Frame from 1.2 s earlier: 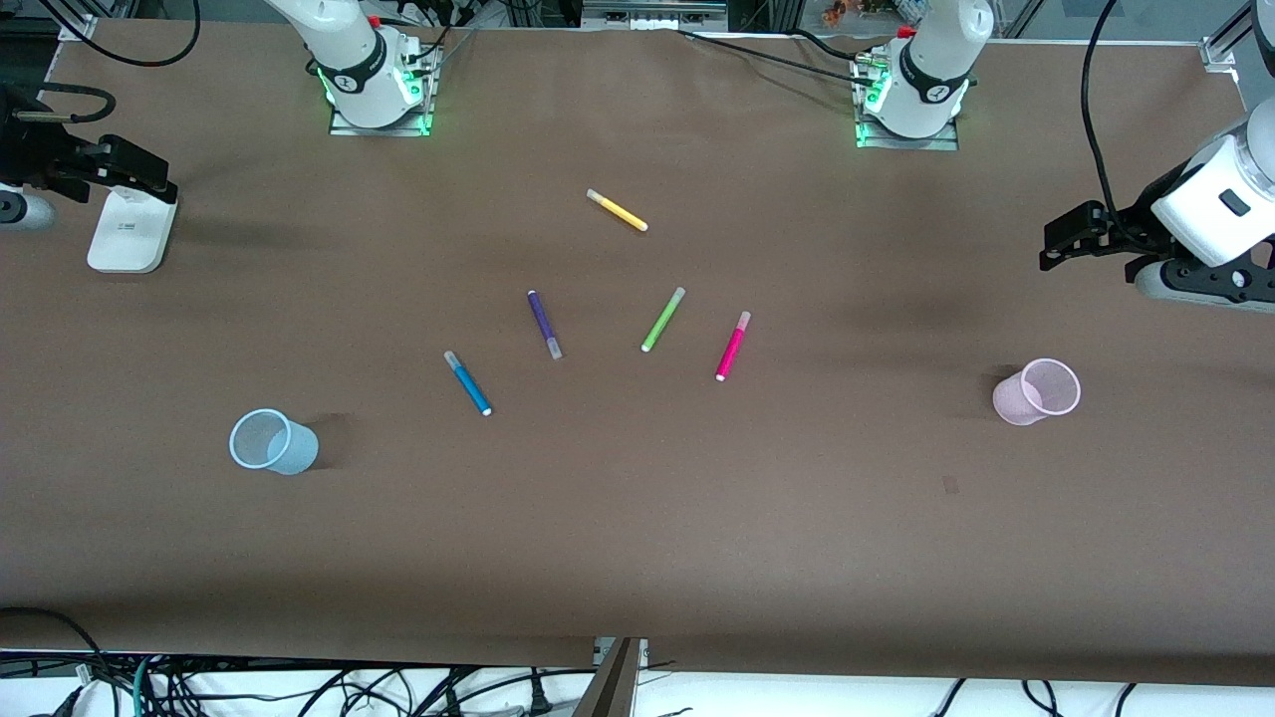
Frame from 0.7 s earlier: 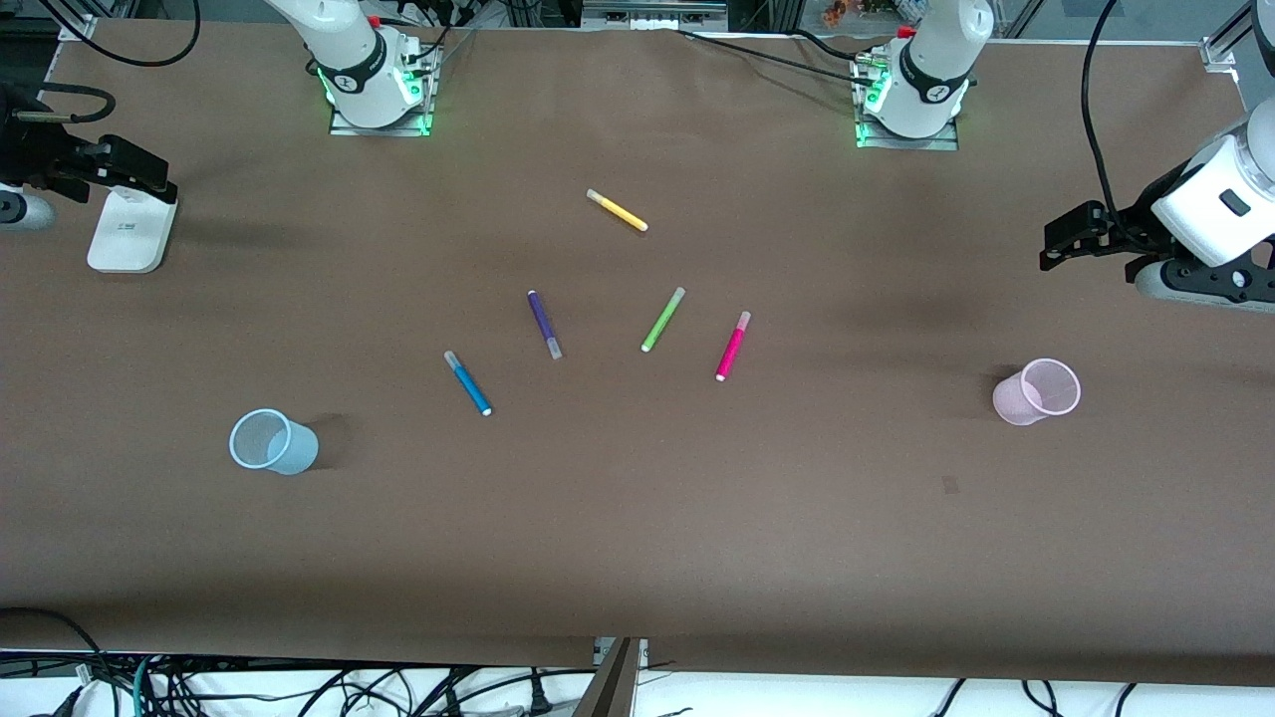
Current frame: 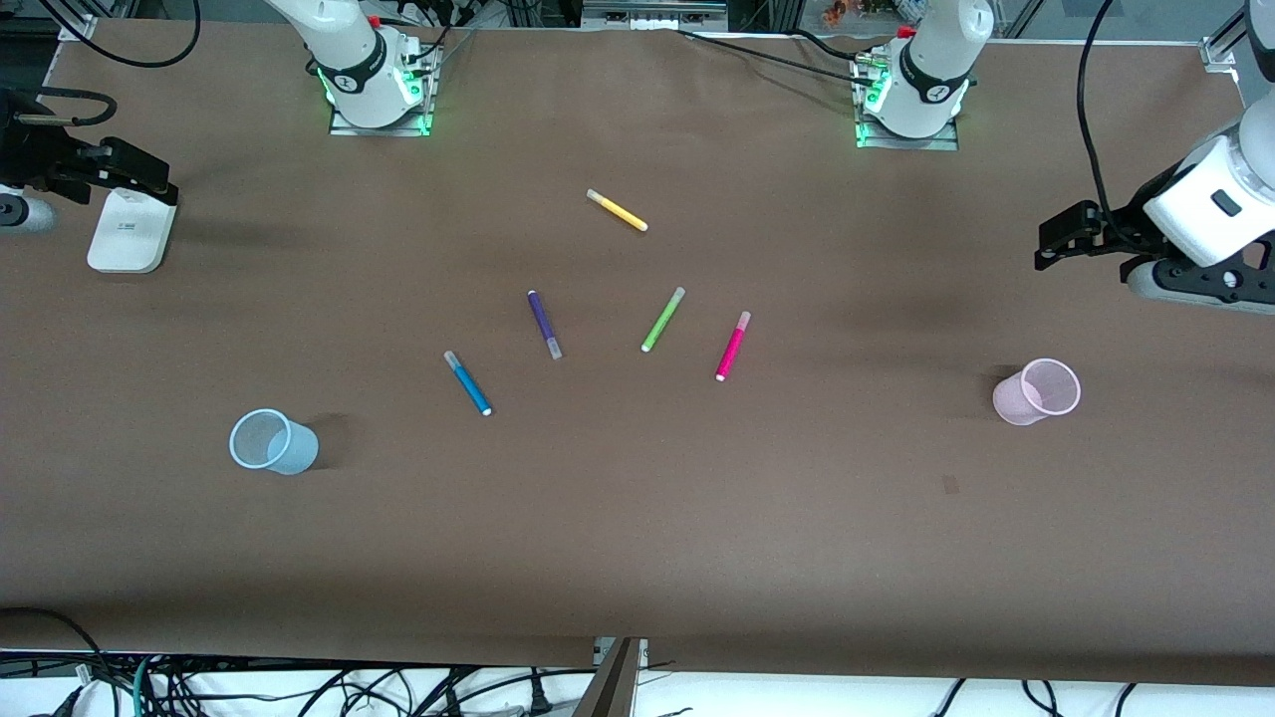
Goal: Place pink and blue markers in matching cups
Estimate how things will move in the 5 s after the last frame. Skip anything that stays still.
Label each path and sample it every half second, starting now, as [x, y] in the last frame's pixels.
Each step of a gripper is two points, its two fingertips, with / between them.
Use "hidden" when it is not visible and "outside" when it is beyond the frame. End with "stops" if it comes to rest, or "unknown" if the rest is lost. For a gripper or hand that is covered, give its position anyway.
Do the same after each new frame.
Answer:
blue marker: [468, 382] [468, 382] [468, 382] [468, 382] [468, 382] [468, 382] [468, 382] [468, 382] [465, 385] [408, 391] [293, 396]
robot's left gripper: [1039, 263]/[1117, 274] [936, 298]/[1007, 312] [805, 335]/[865, 346] [724, 326]/[777, 333] [720, 327]/[771, 333] [728, 325]/[766, 330] [734, 325]/[751, 326] [775, 320]/[784, 321] [891, 282]/[902, 286] [1033, 283]/[1044, 289] [1100, 305]/[1110, 313]
robot's right gripper: [93, 198]/[172, 199] [98, 202]/[176, 203] [169, 256]/[238, 255] [283, 348]/[342, 336] [370, 376]/[423, 354] [414, 392]/[464, 369] [429, 396]/[477, 372] [439, 394]/[481, 373] [459, 386]/[467, 382] [416, 394]/[424, 388] [273, 393]/[281, 385]

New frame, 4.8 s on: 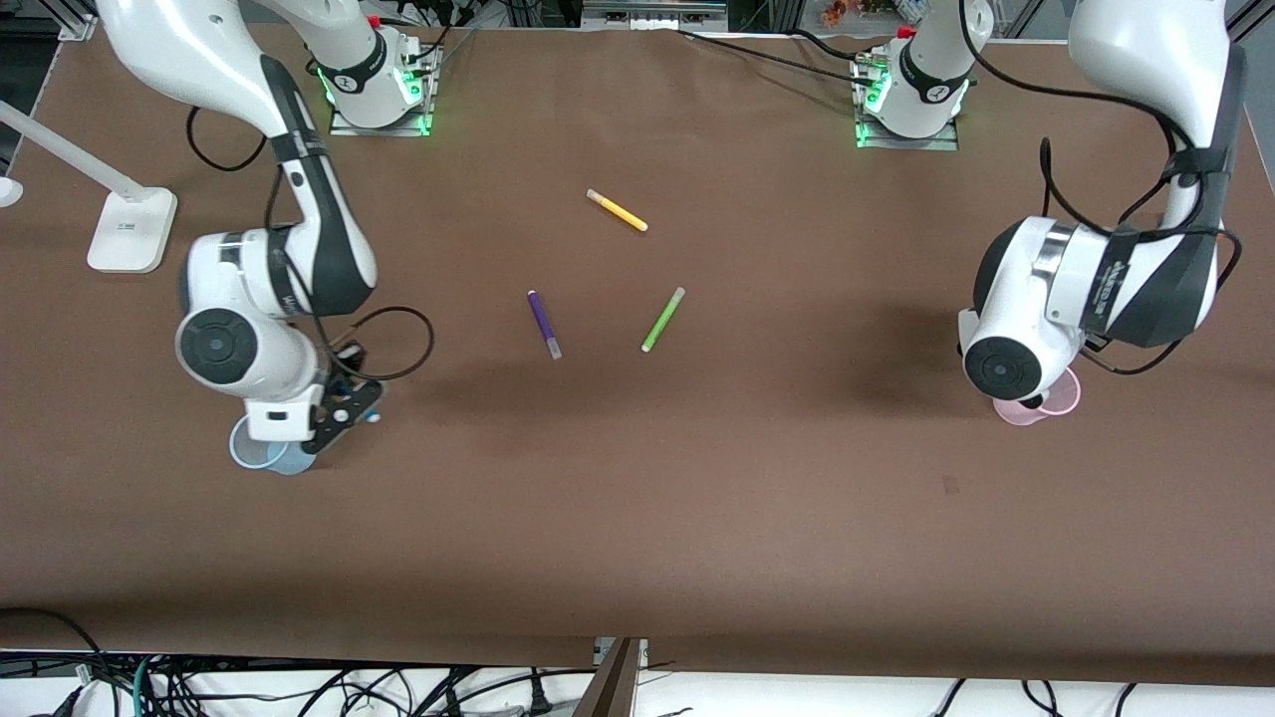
blue marker: [347, 394] [239, 399] [193, 410] [205, 422] [205, 429] [220, 435] [248, 442] hidden hidden [259, 444] [259, 444]
robot's left gripper: [1070, 294]/[1080, 301] [1116, 317]/[1125, 325] [1115, 338]/[1124, 346] [1089, 336]/[1123, 367] [1061, 339]/[1124, 379] [1023, 318]/[1099, 343] [1066, 292]/[1146, 309] [1045, 284]/[1123, 298] stops
robot's right gripper: [338, 391]/[347, 384] [223, 403]/[230, 393] [199, 418]/[204, 408] [215, 428]/[217, 418] [214, 437]/[216, 426] [223, 440]/[224, 430] [222, 455]/[228, 414] [222, 435]/[250, 380] [220, 387]/[270, 343] [207, 316]/[280, 303] [75, 218]/[160, 215]

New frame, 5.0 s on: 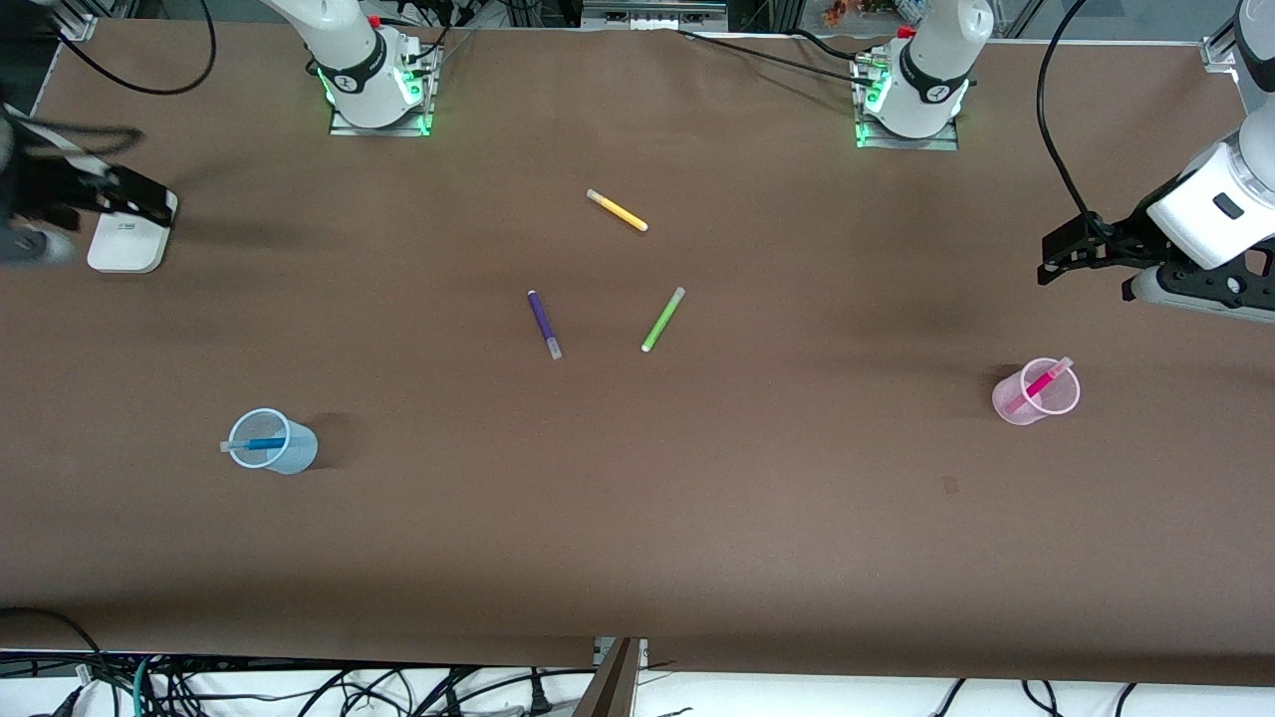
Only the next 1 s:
robot's right gripper: [79, 221]/[164, 218] [87, 178]/[171, 176] [99, 179]/[181, 180]

